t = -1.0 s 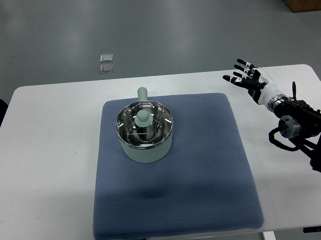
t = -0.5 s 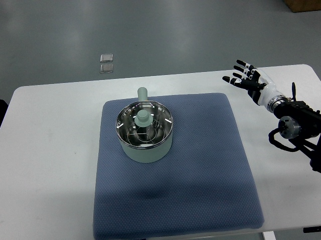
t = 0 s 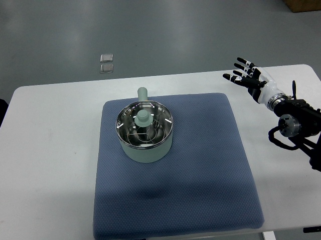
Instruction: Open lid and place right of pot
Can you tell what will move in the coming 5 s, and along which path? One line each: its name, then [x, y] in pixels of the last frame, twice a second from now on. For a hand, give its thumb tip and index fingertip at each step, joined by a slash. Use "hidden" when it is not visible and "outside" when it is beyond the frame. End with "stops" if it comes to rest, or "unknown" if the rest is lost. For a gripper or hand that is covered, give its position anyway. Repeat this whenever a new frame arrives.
white and black robot hand: [224, 76]/[238, 59] [223, 70]/[237, 52] [199, 70]/[199, 35] [176, 86]/[154, 47] [158, 109]/[122, 81] [155, 117]/[118, 100] [159, 118]/[129, 109] [157, 118]/[131, 111] [156, 118]/[132, 113] [154, 118]/[134, 115] [150, 118]/[132, 115]

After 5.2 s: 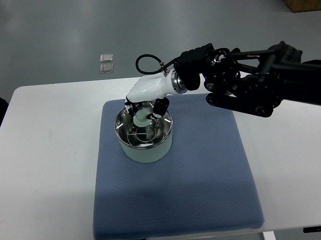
glass lid with green knob: [143, 124] [143, 124] [144, 123] [144, 120] [157, 109] [189, 96] [199, 110] [199, 125] [199, 127] stops
white and black robot hand: [148, 118]/[132, 116] [148, 118]/[133, 117] [149, 118]/[135, 117] [149, 114]/[135, 114] [162, 103]/[149, 102] [195, 90]/[182, 87] [205, 105]/[192, 102] [205, 118]/[192, 112] [204, 107]/[188, 87] [201, 92]/[188, 60] [194, 71]/[202, 43]

